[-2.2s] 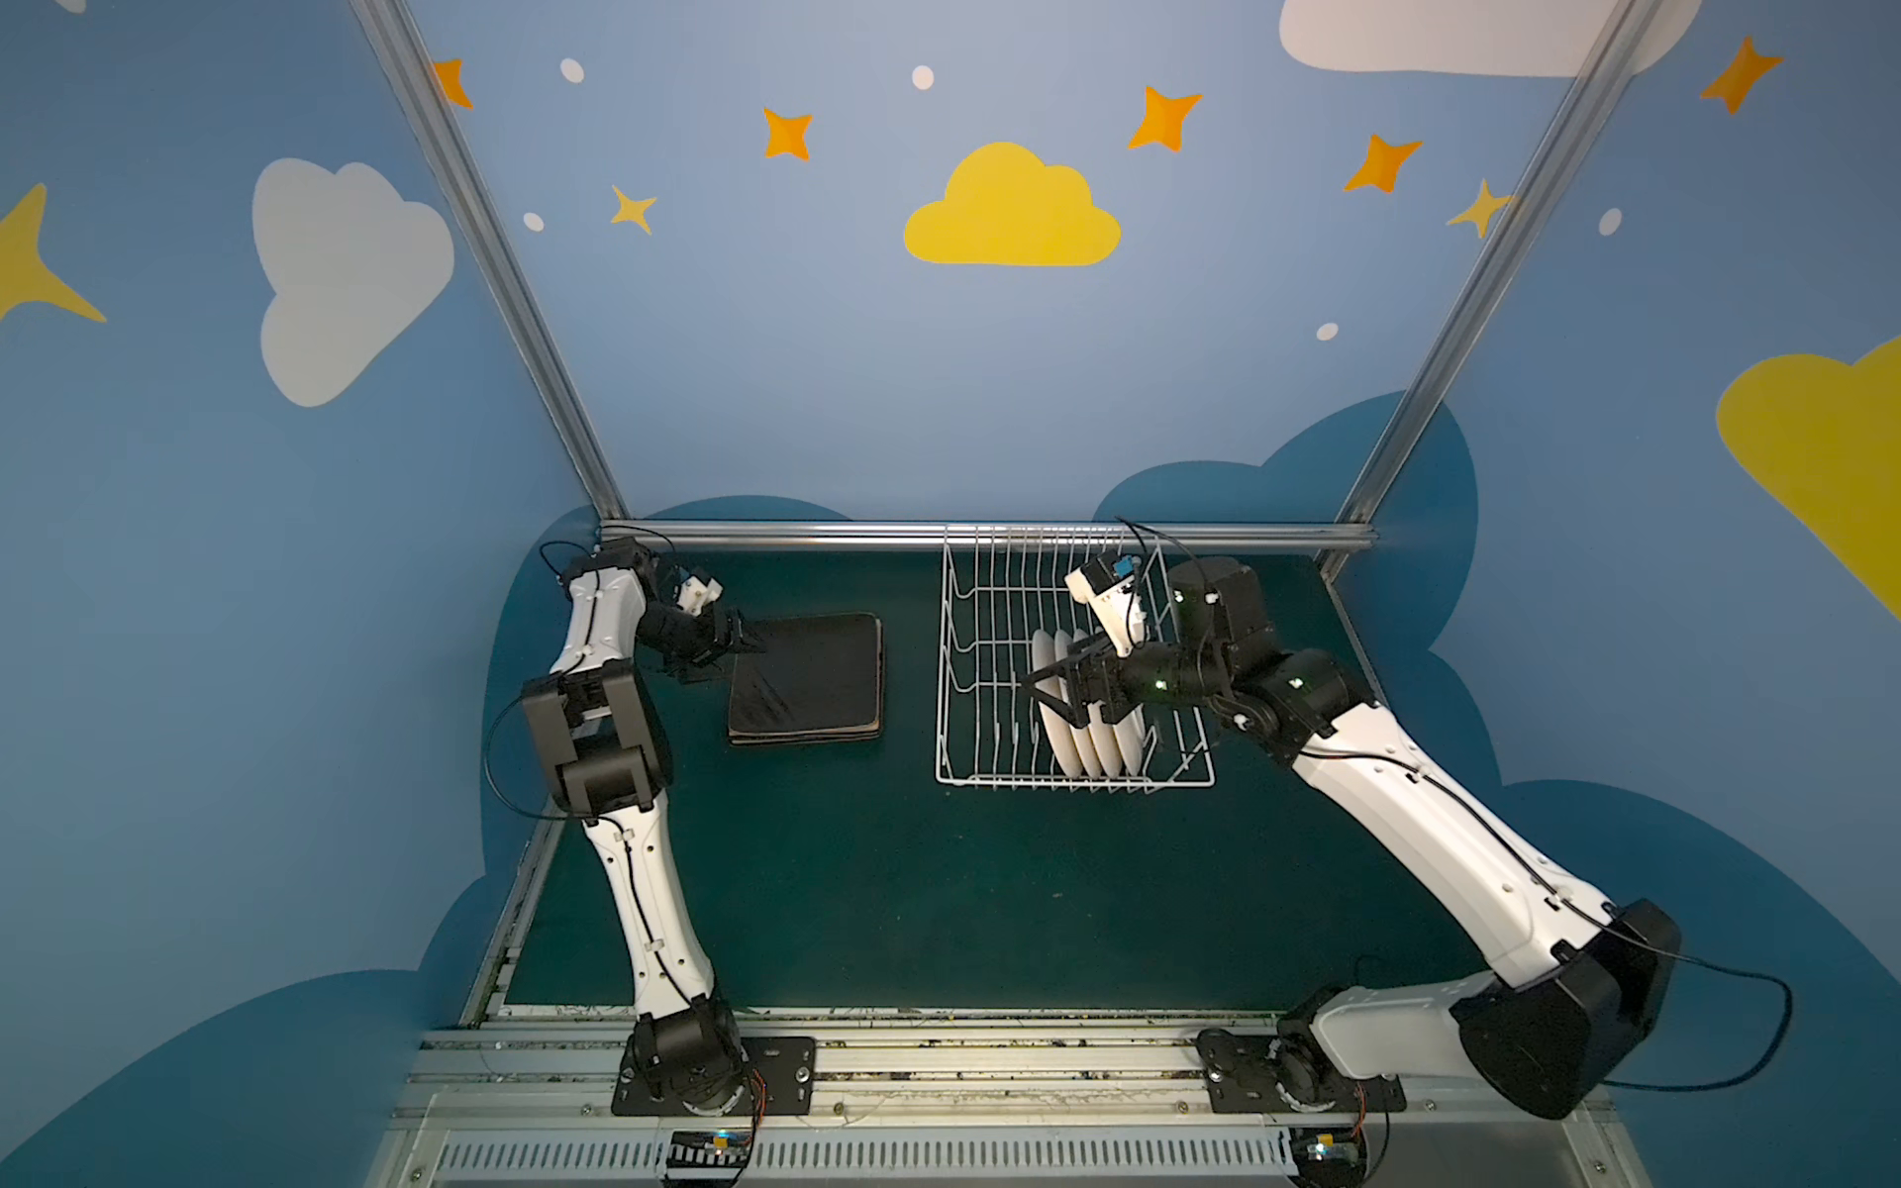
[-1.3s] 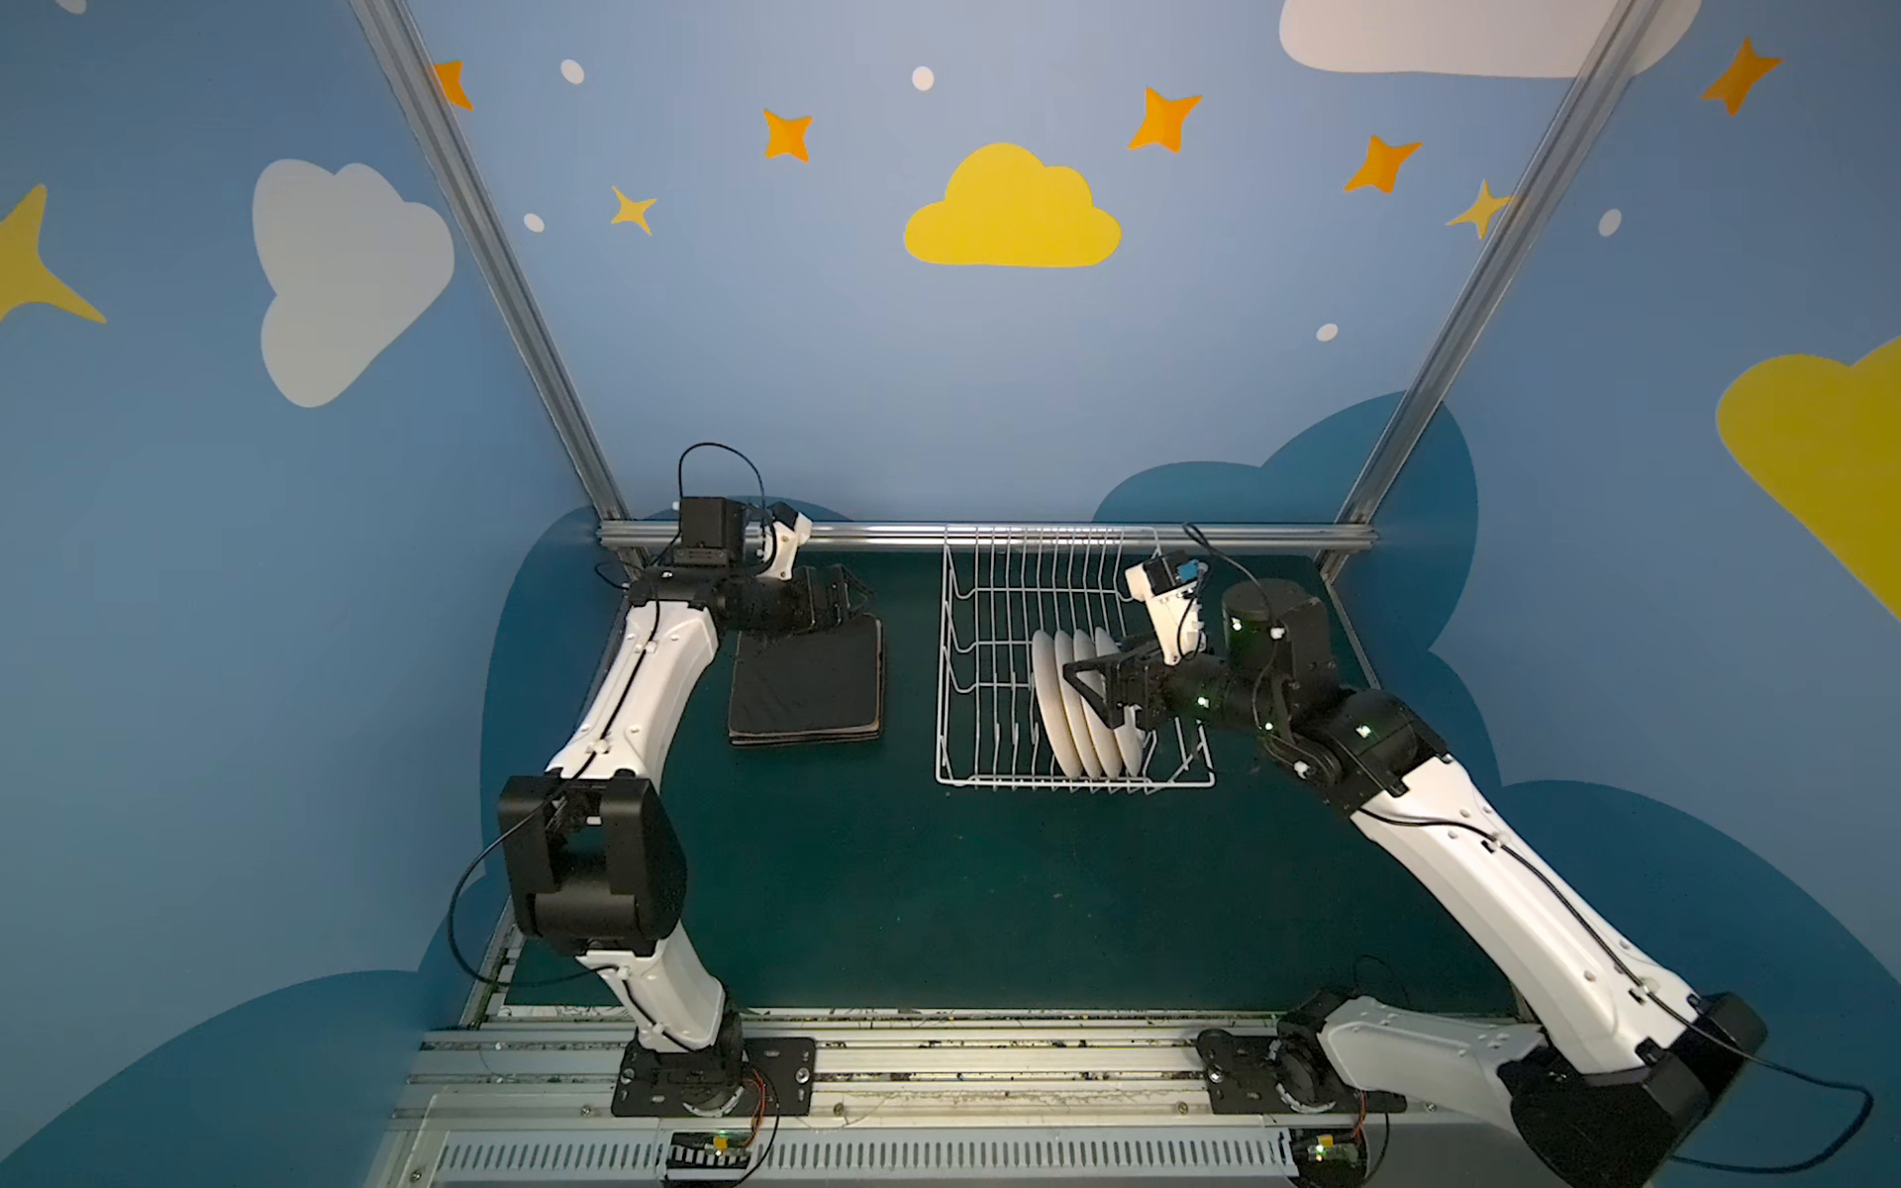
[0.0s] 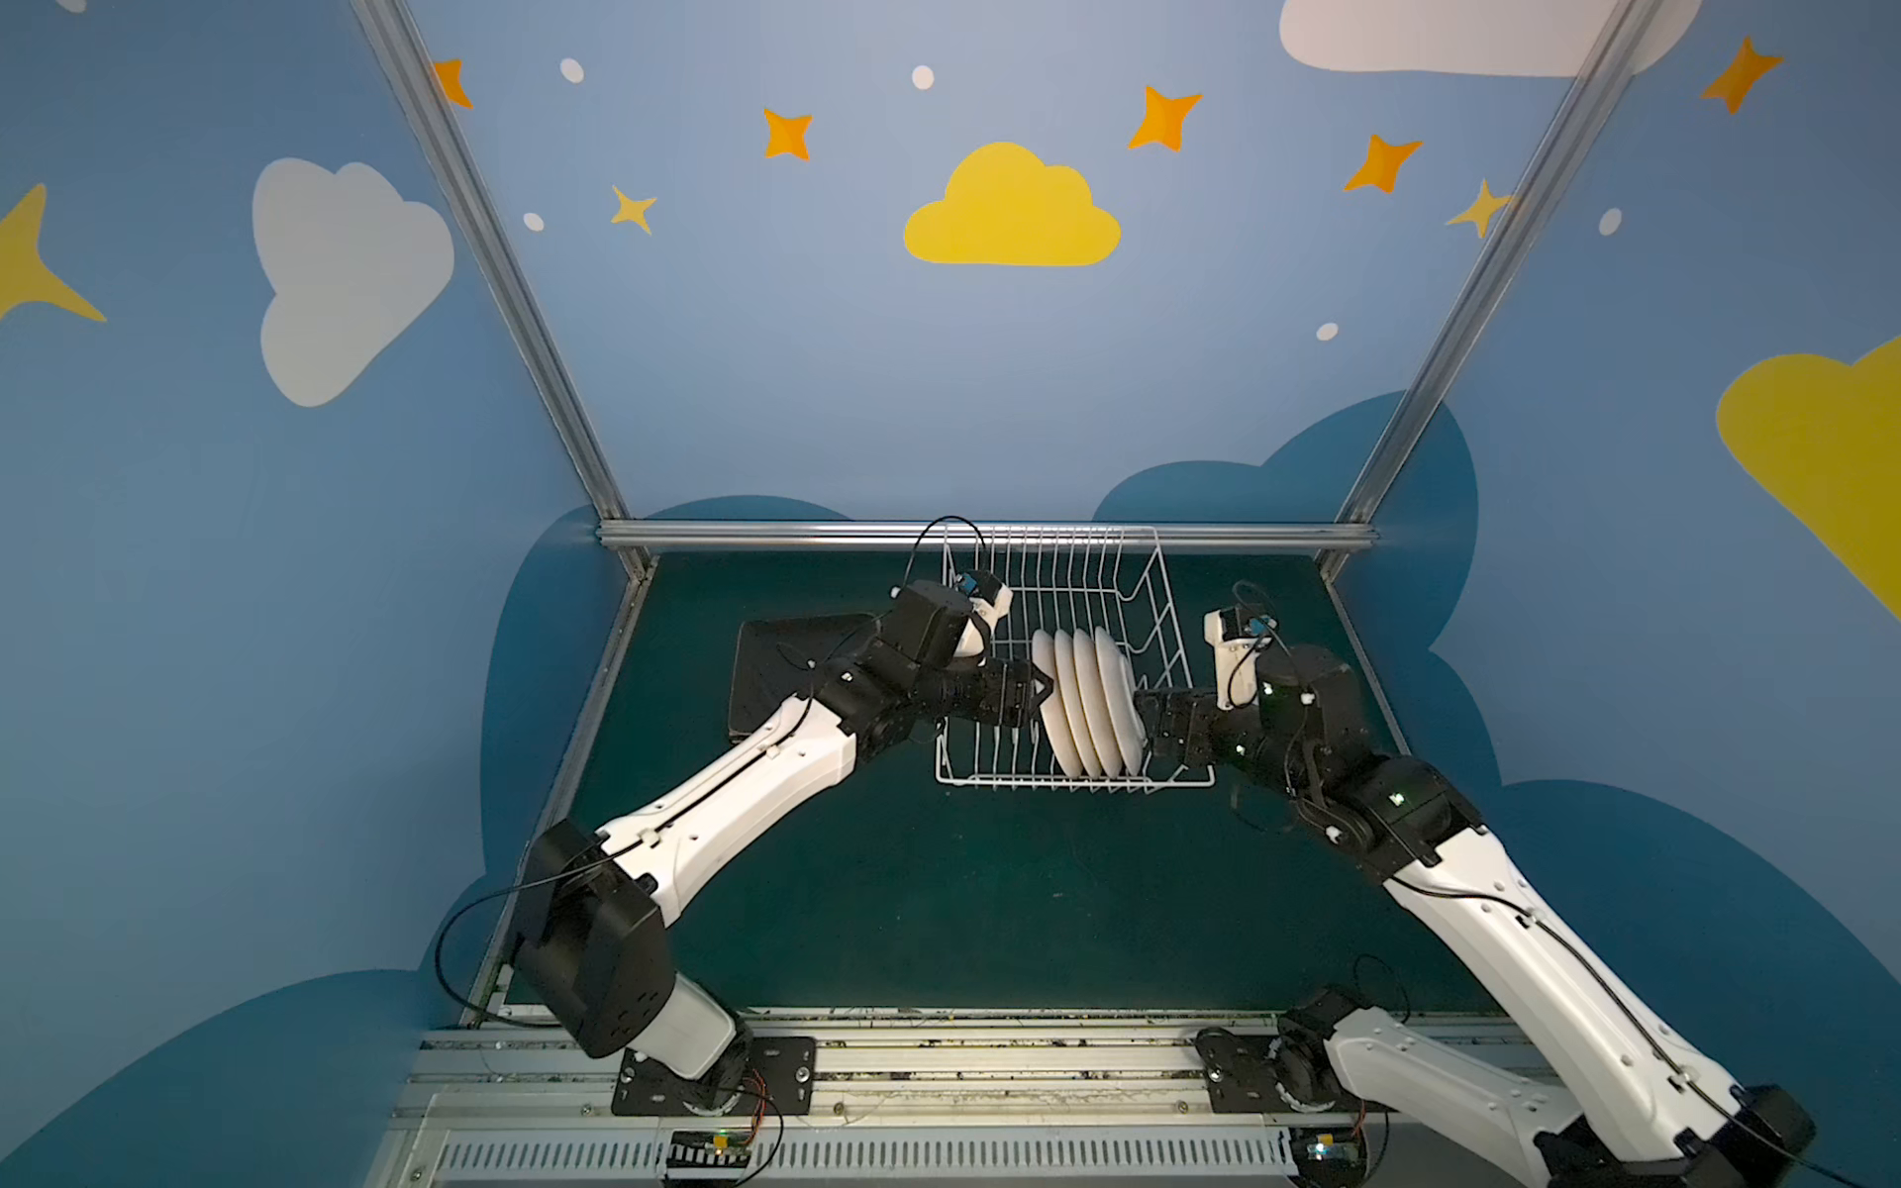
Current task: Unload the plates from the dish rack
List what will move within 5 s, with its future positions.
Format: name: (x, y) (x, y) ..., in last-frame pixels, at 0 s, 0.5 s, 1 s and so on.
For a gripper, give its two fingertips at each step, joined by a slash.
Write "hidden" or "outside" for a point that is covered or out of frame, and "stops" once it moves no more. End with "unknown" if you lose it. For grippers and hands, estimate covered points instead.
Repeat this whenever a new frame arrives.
white plate with orange sunburst: (1054, 704) (1054, 704) (1054, 704) (1054, 704) (1060, 701) (1060, 701) (1059, 688) (1042, 671) (1018, 659) (1009, 617) (1011, 609)
left gripper: (1051, 677)/(1043, 695) (1054, 679)/(1047, 696) (1058, 685)/(1050, 701) (1063, 683)/(1051, 701) (1069, 689)/(1057, 701) (1069, 687)/(1058, 695) (1069, 673)/(1058, 679) (1054, 656)/(1042, 662) (1030, 646)/(1018, 652) (1018, 629)/(1006, 635) (1009, 636)/(1005, 644)
right gripper: (1135, 698)/(1138, 725) (1138, 697)/(1141, 723) (1139, 694)/(1142, 722) (1141, 692)/(1144, 722) (1143, 689)/(1146, 719) (1144, 689)/(1146, 719) (1145, 687)/(1148, 719) (1146, 686)/(1150, 719) (1146, 686)/(1150, 719) (1144, 682)/(1147, 714) (1154, 650)/(1158, 684)

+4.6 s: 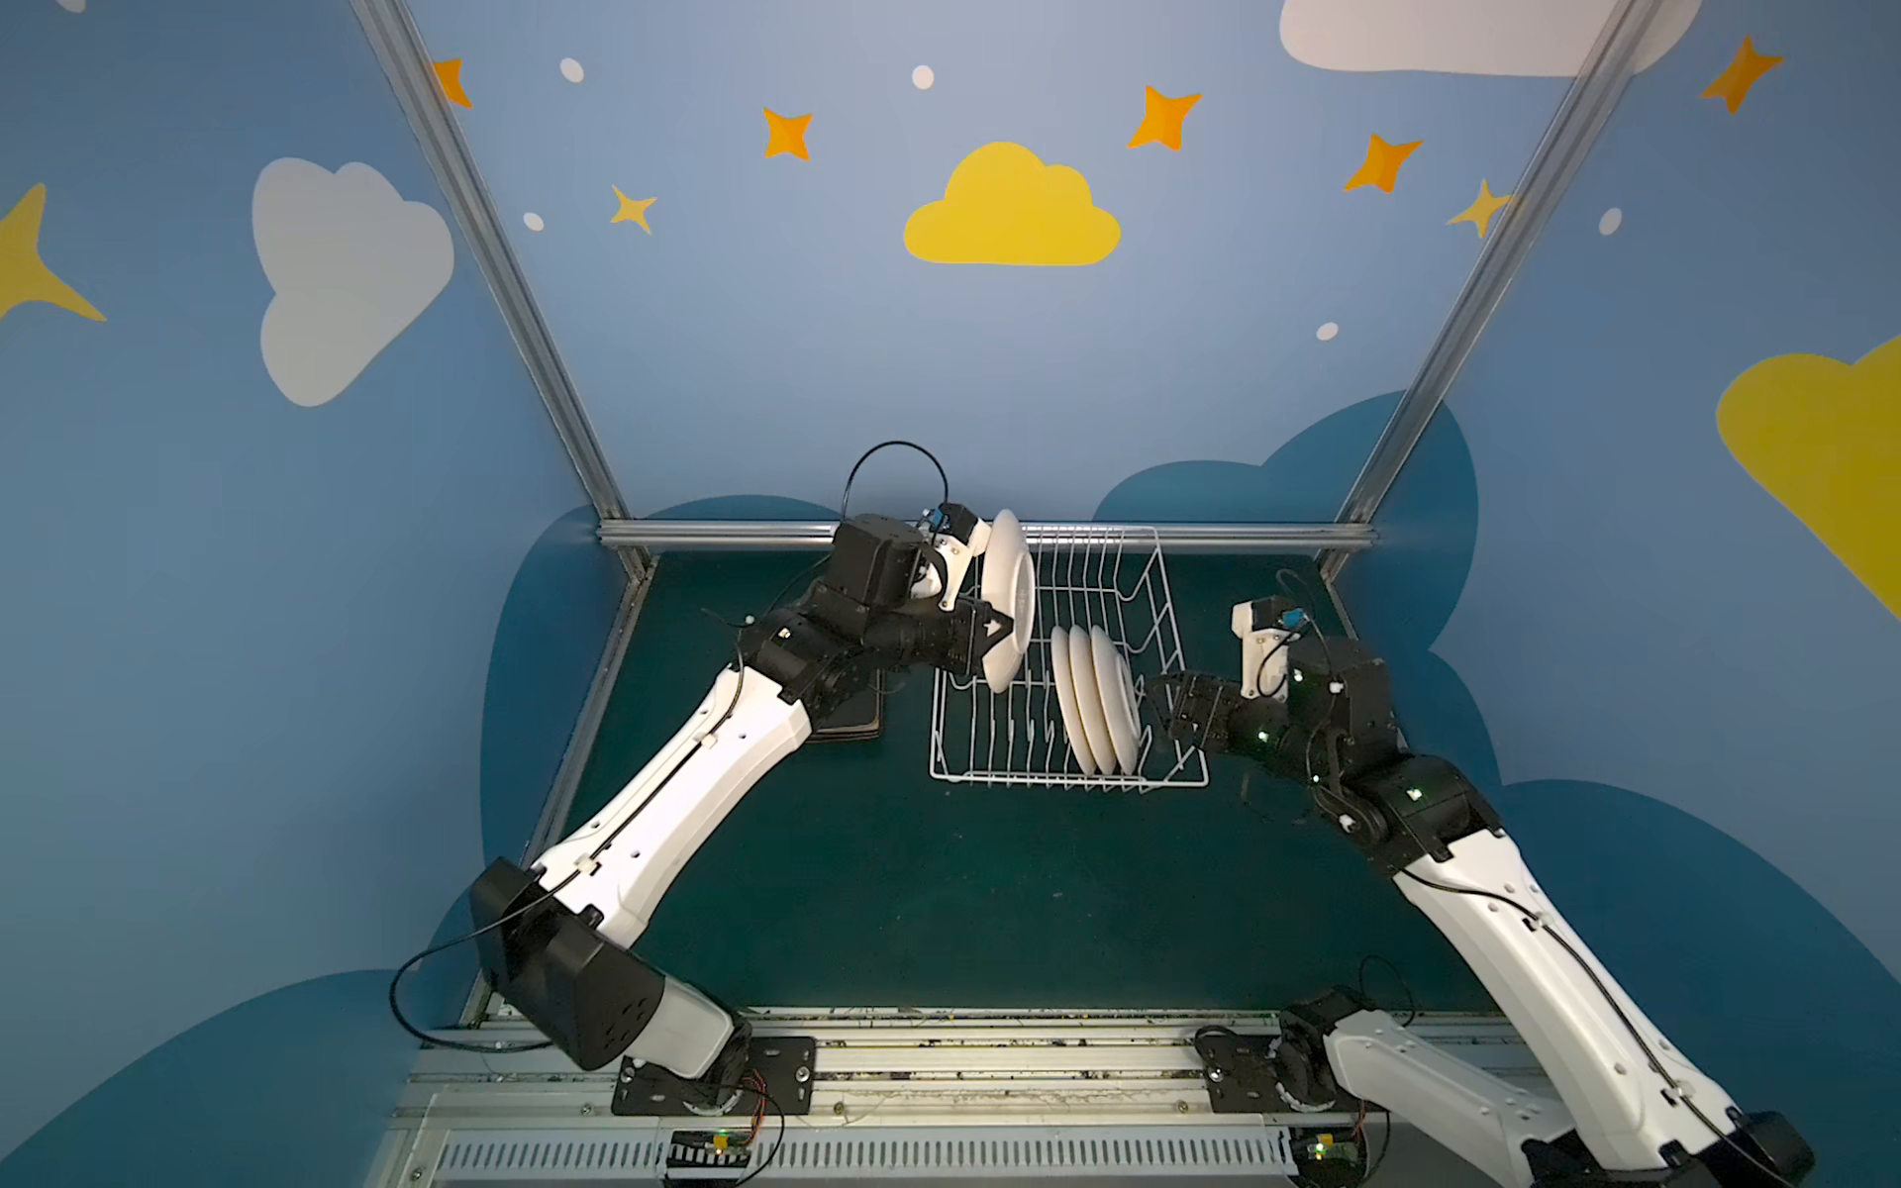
white plate with orange sunburst: (1007, 603) (1013, 611) (1019, 622) (1028, 635) (1044, 644) (1053, 647) (1059, 644) (1078, 635) (1081, 633) (1075, 634) (1066, 636)
left gripper: (1016, 624)/(1004, 630) (1006, 641)/(1006, 649) (1000, 657)/(1004, 666) (1001, 670)/(1004, 679) (1010, 680)/(1013, 688) (1019, 679)/(1023, 698) (1013, 657)/(1021, 706) (1000, 623)/(1013, 689) (989, 613)/(993, 660) (997, 621)/(989, 639) (1017, 631)/(1006, 639)
right gripper: (1144, 680)/(1146, 713) (1157, 639)/(1162, 674) (1150, 618)/(1159, 652) (1122, 623)/(1133, 650) (1100, 638)/(1111, 655) (1093, 652)/(1101, 661) (1101, 651)/(1107, 657) stops

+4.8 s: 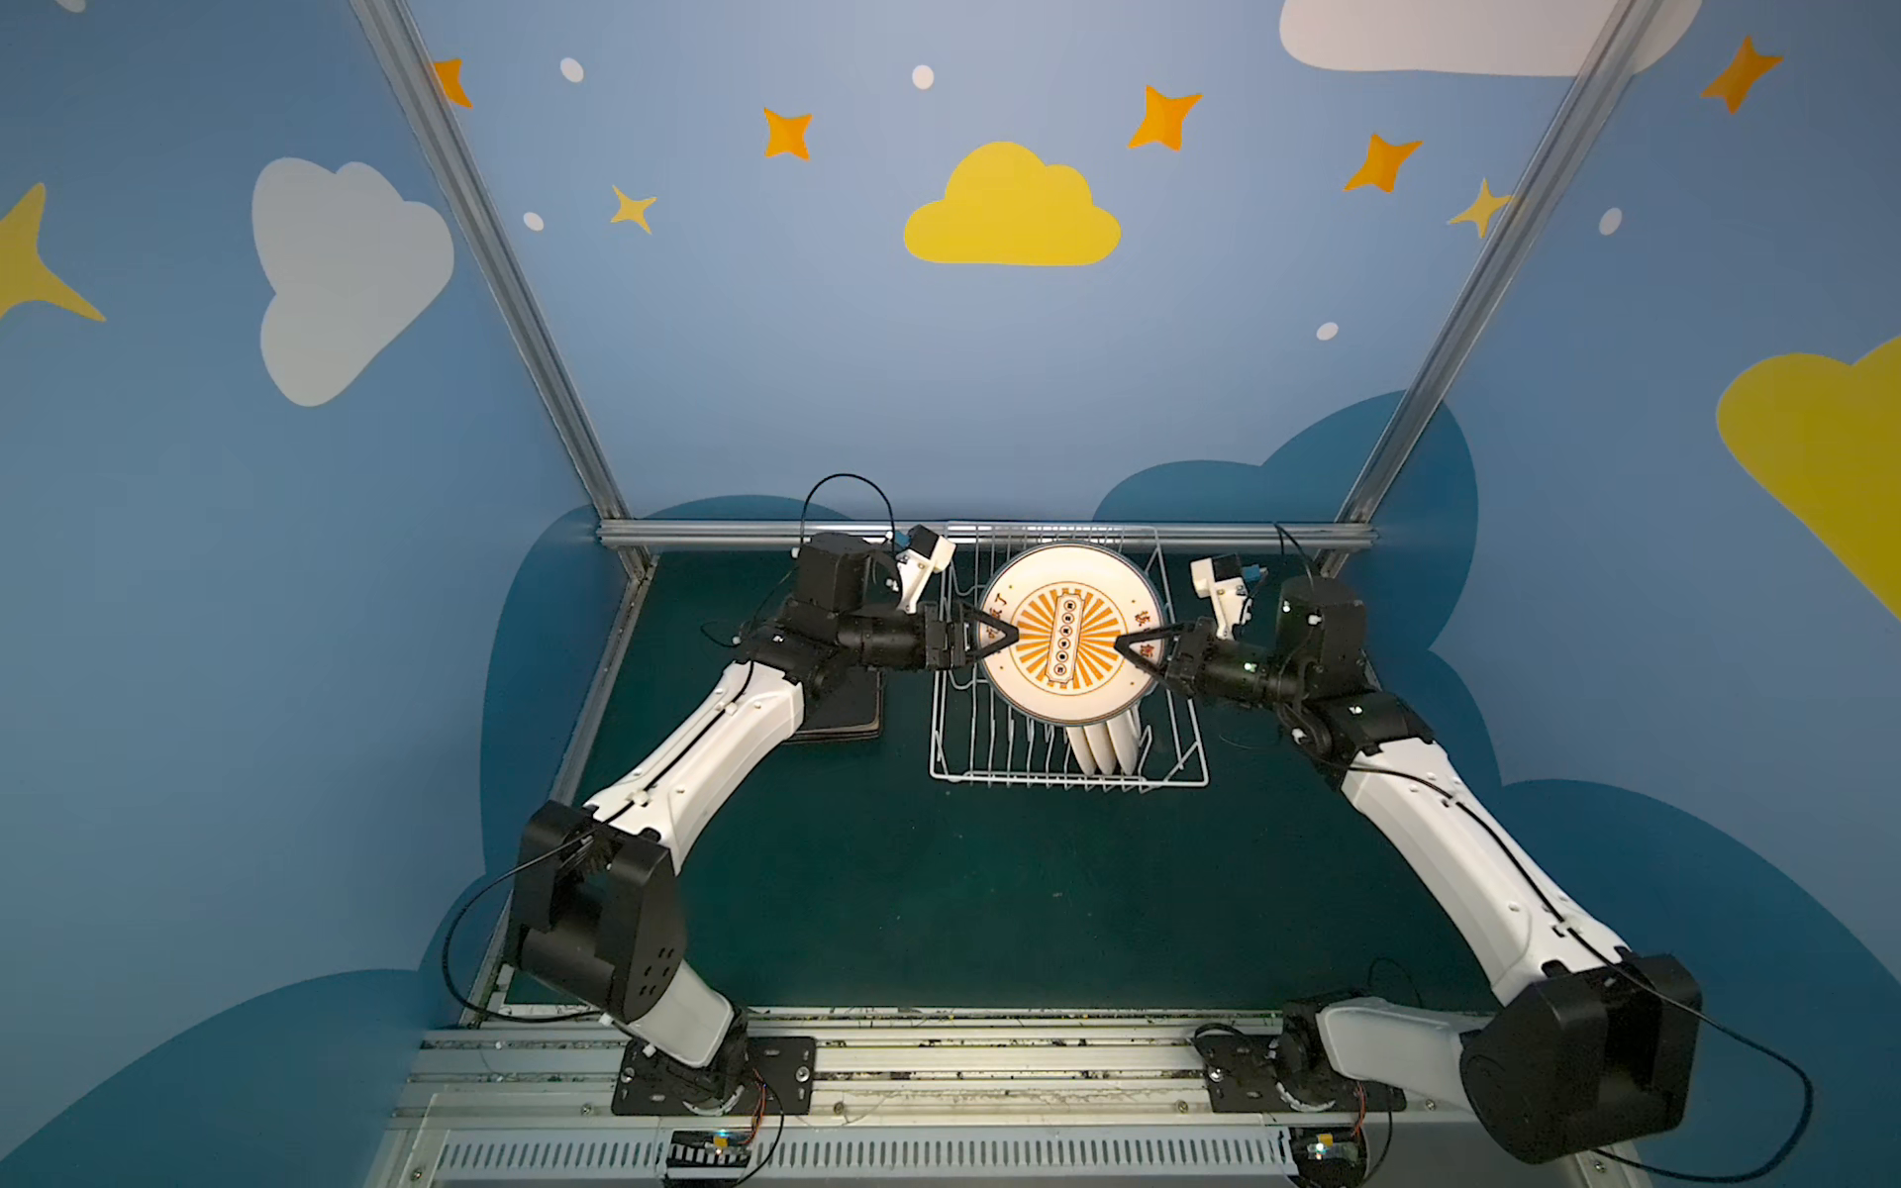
white plate with orange sunburst: (1069, 636) (1061, 637) (1055, 640) (1051, 653) (1016, 700) (975, 827) (971, 877) (980, 884) stops
left gripper: (1019, 630)/(1007, 639) (1014, 633)/(1005, 640) (1011, 637)/(1005, 643) (1008, 650)/(1002, 653) (968, 697)/(962, 703) (928, 821)/(923, 827) (926, 871)/(922, 877) (939, 878)/(933, 883) (951, 872)/(943, 879) (962, 864)/(945, 876) (965, 845)/(934, 865)
right gripper: (1114, 642)/(1120, 647) (1106, 642)/(1112, 647) (1097, 641)/(1104, 649) (1092, 639)/(1104, 656) (1106, 655)/(1117, 678) (1123, 718)/(1131, 738) (1123, 745)/(1129, 761) (1121, 749)/(1128, 765) (1116, 741)/(1125, 759) stops

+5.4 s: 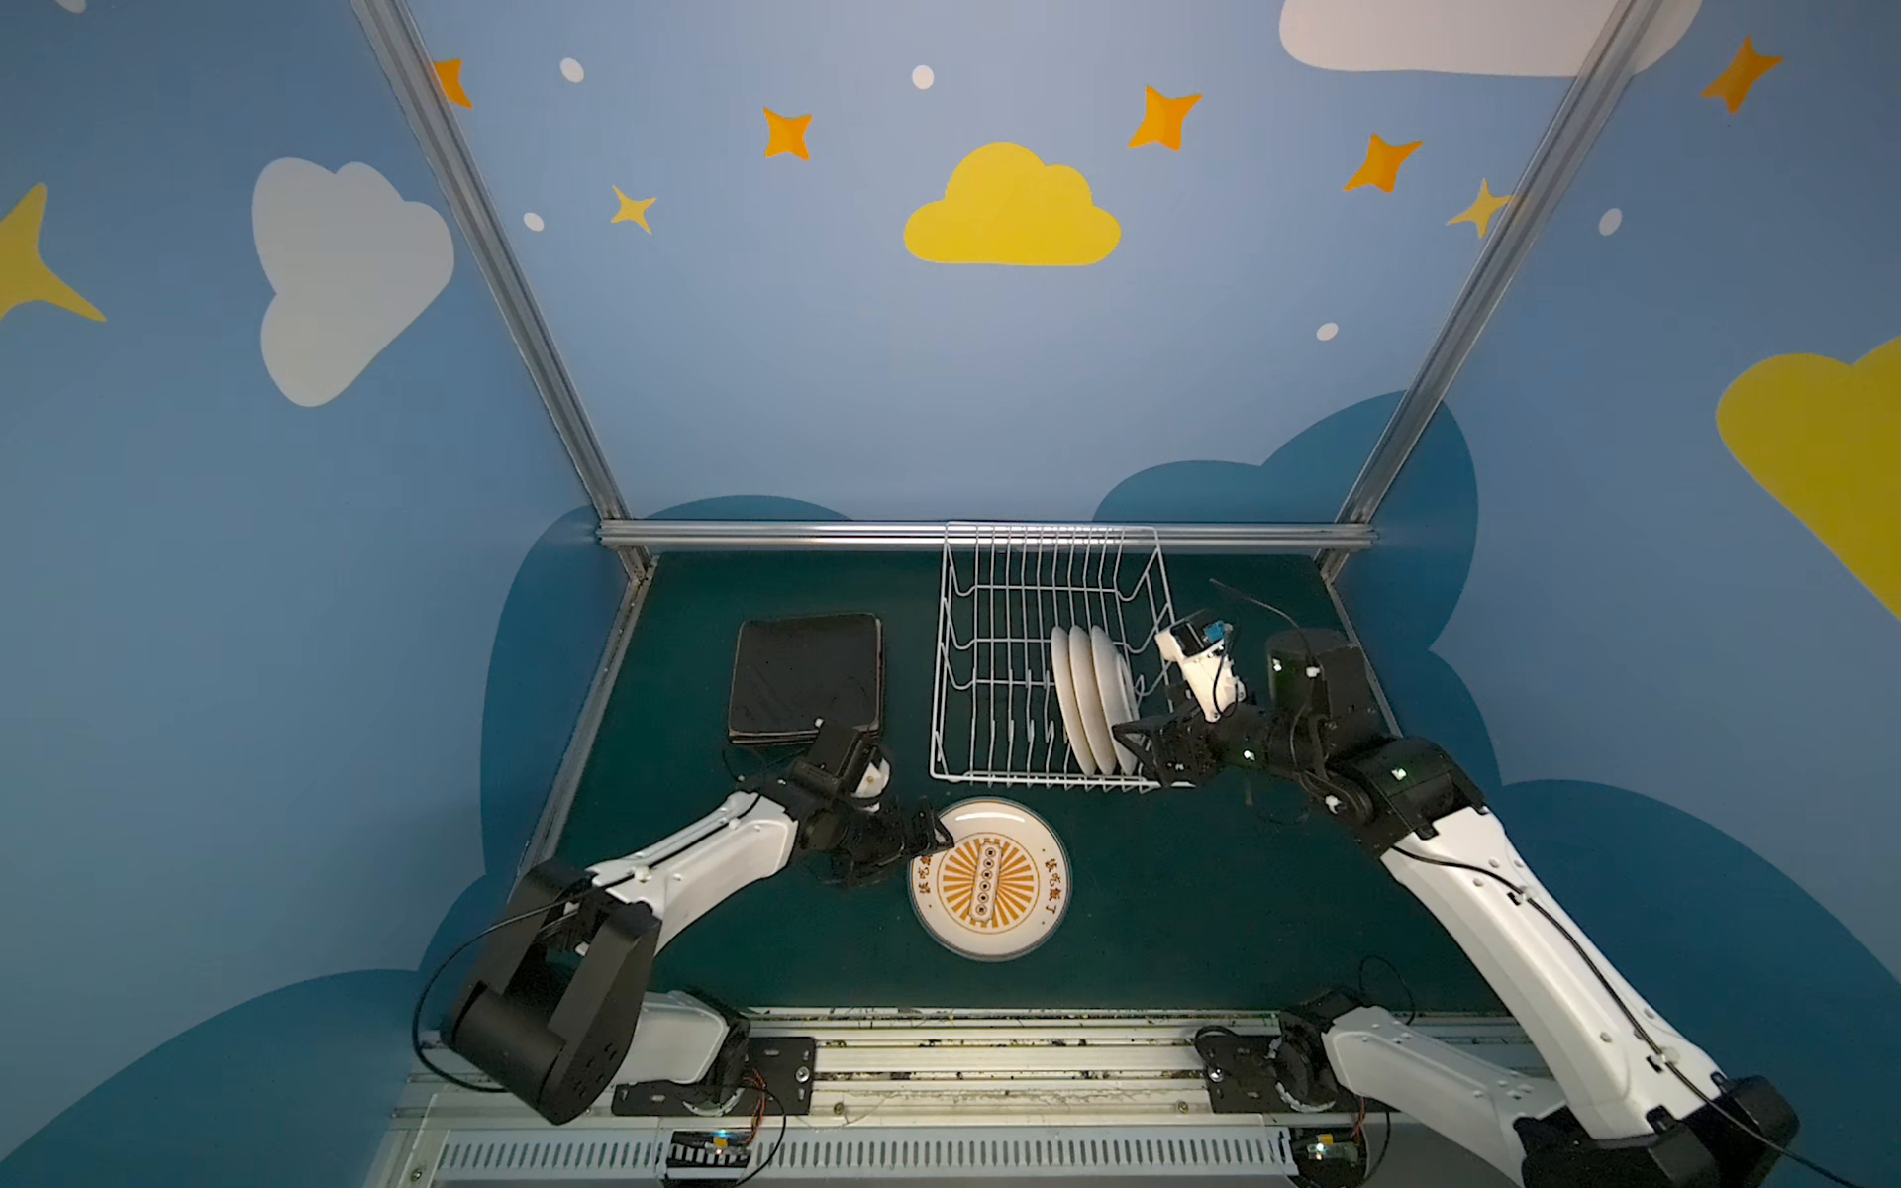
white plate with orange sunburst: (1075, 701) (1075, 701) (1075, 701) (1075, 701) (1075, 701) (1075, 701) (1076, 700) (1077, 699) (1075, 695) (1059, 682) (1043, 668)
left gripper: (954, 838)/(927, 855) (946, 752)/(932, 772) (966, 690)/(959, 710) (1025, 671)/(1016, 688) (1065, 680)/(1056, 695) (1072, 680)/(1061, 695) (1075, 679)/(1066, 693) (1080, 678)/(1069, 689) (1081, 674)/(1069, 683) (1065, 658)/(1053, 667) (1049, 642)/(1037, 650)
right gripper: (1111, 728)/(1120, 748) (1124, 718)/(1131, 743) (1144, 716)/(1148, 743) (1167, 722)/(1167, 751) (1168, 721)/(1168, 751) (1170, 716)/(1170, 751) stops

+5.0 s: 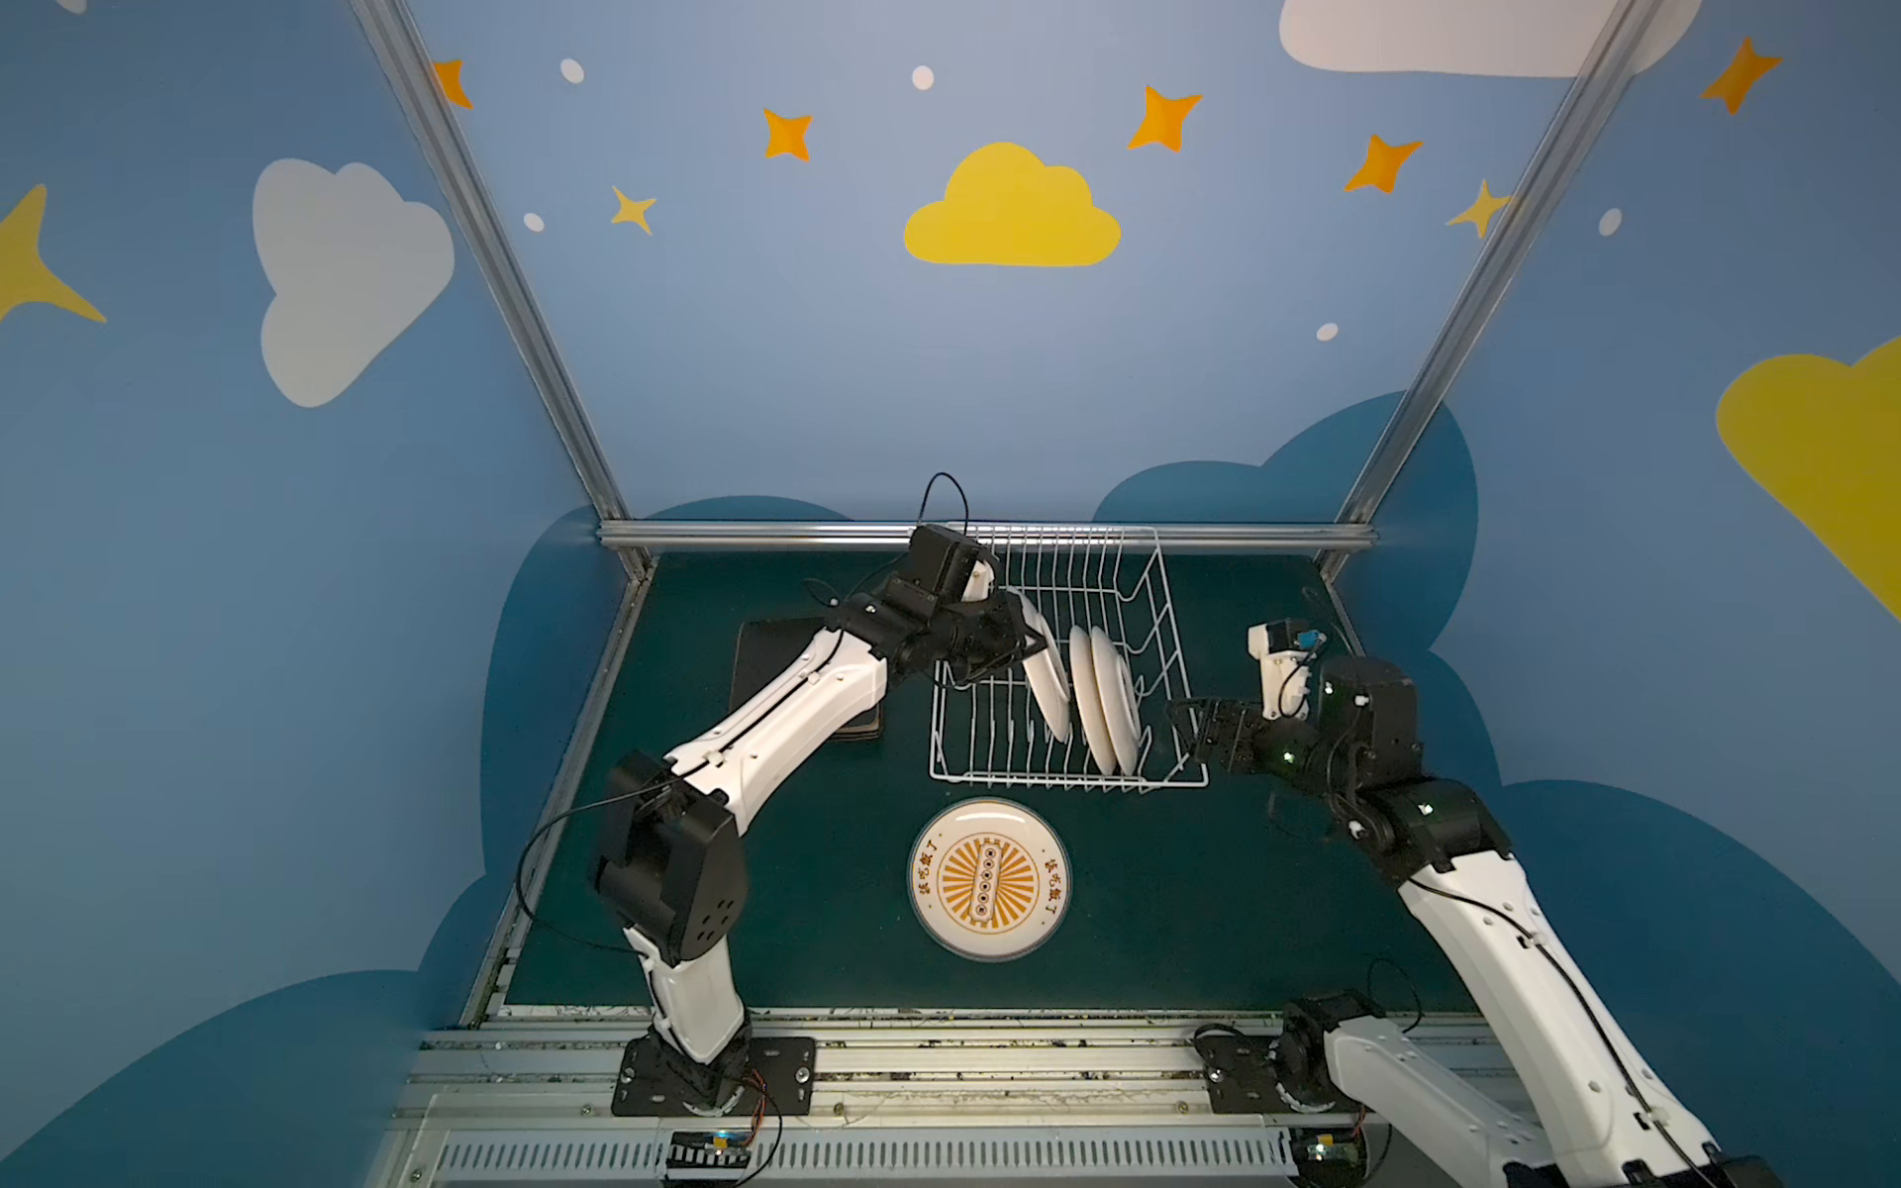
white plate with orange sunburst: (1043, 668) (1019, 640) (995, 612) (954, 606) (959, 639) (995, 674) (1002, 676) (1010, 677) (1007, 672) (1013, 668) (1041, 644)
left gripper: (1049, 642)/(1037, 650) (1025, 627)/(1013, 634) (1001, 612)/(989, 618) (956, 642)/(947, 644) (939, 677)/(947, 683) (956, 716)/(962, 725) (964, 720)/(968, 729) (971, 725)/(974, 734) (975, 710)/(980, 731) (973, 677)/(986, 742) (953, 674)/(964, 735)
right gripper: (1167, 704)/(1170, 737) (1161, 676)/(1166, 708) (1155, 647)/(1161, 680) (1141, 627)/(1150, 659) (1117, 606)/(1129, 636) (1078, 609)/(1093, 639) (1068, 636)/(1080, 656) (1058, 662)/(1066, 674) (1060, 667)/(1066, 675) (1063, 668)/(1069, 674) (1089, 646)/(1095, 652)

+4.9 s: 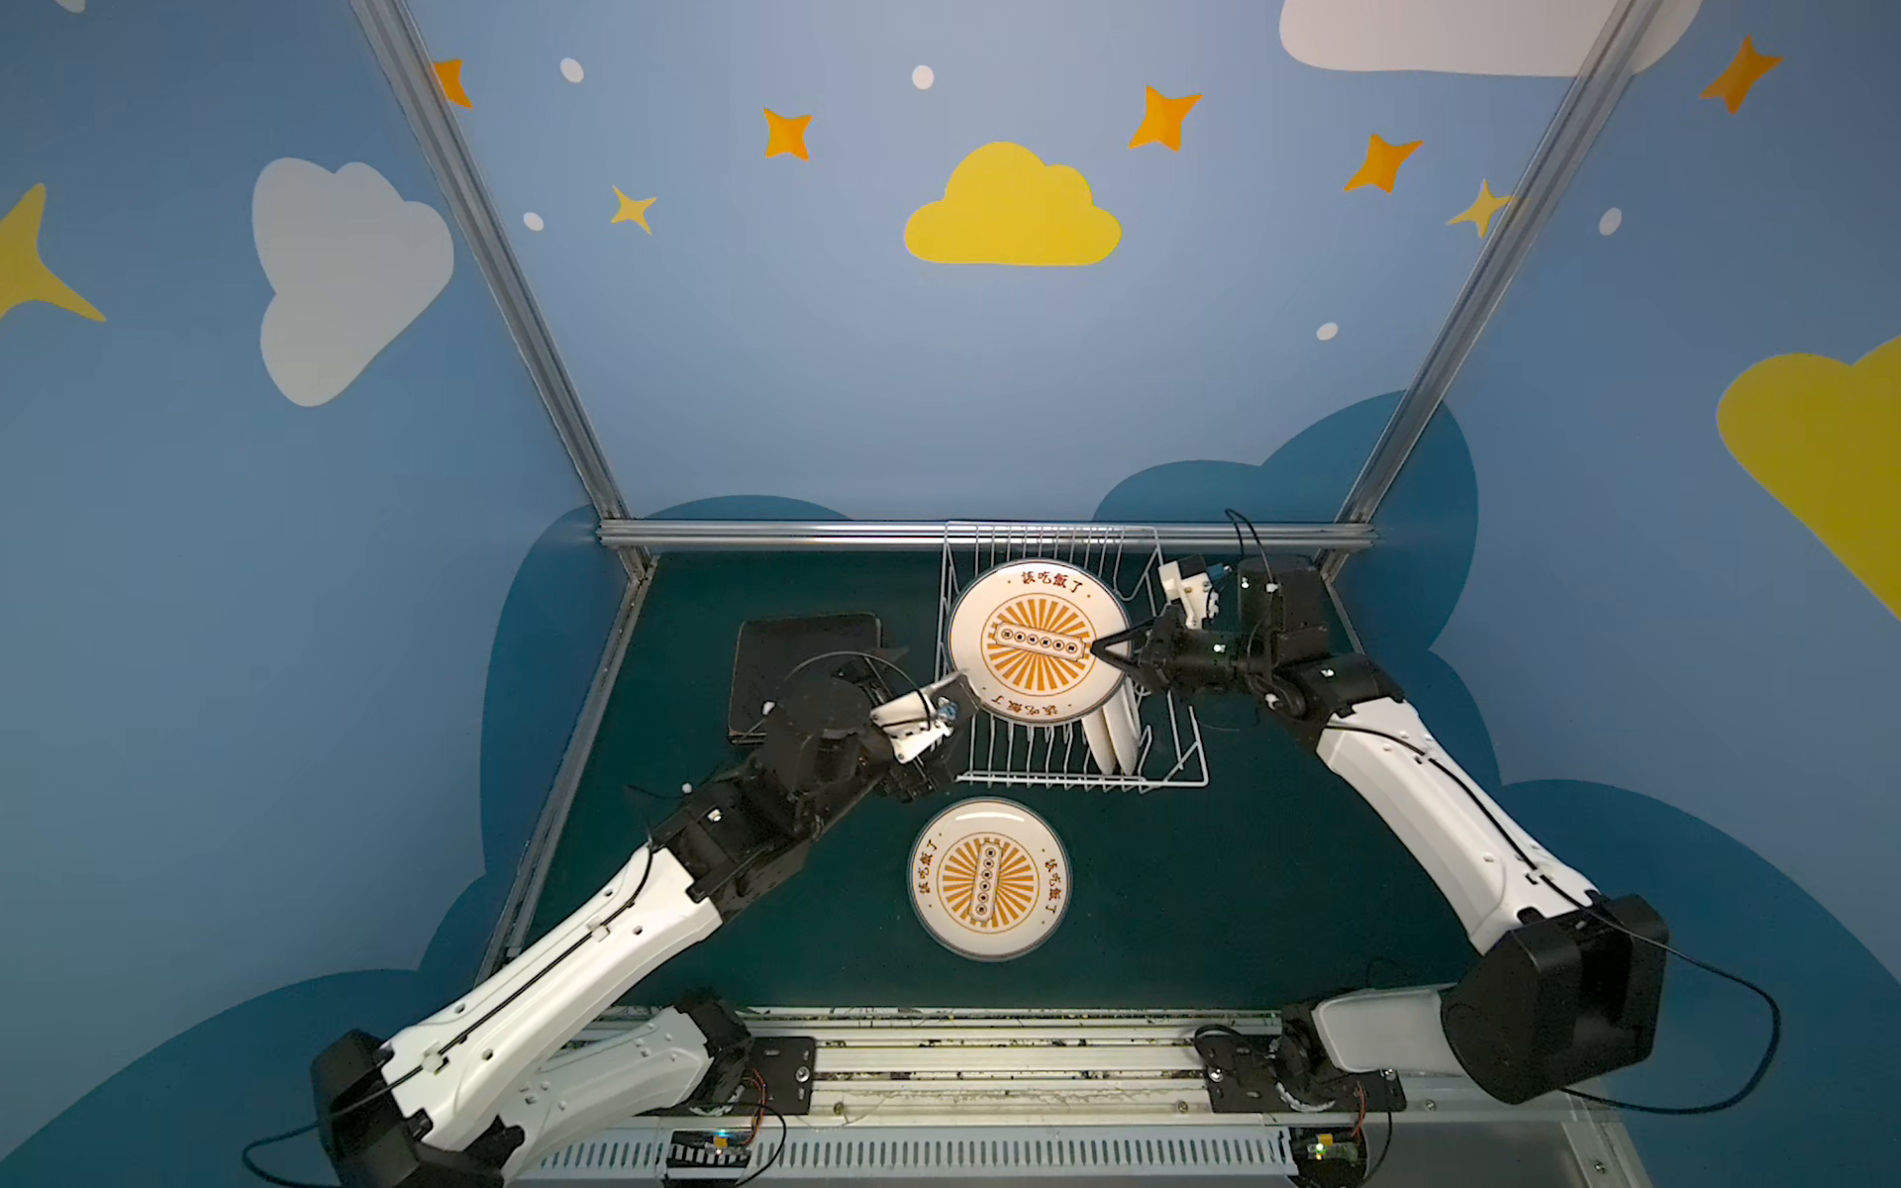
white plate with orange sunburst: (1040, 642) (1047, 651) (1047, 649) (1041, 646) (1032, 653) (1027, 655) (1018, 676) (988, 763) (984, 865) (983, 885) (985, 884)
left gripper: (956, 677)/(971, 742) (942, 662)/(934, 703) (976, 658)/(964, 677) (997, 655)/(986, 663) (1002, 660)/(993, 665) (992, 663)/(986, 666) (981, 684)/(975, 688) (950, 768)/(944, 773) (948, 866)/(942, 869) (949, 885)/(944, 890) (955, 883)/(947, 887)
right gripper: (1087, 644)/(1093, 650) (1097, 652)/(1103, 658) (1098, 652)/(1104, 658) (1091, 648)/(1097, 654) (1083, 650)/(1089, 656) (1077, 649)/(1087, 659) (1077, 658)/(1091, 674) (1099, 682)/(1110, 703) (1114, 708)/(1123, 728) stops

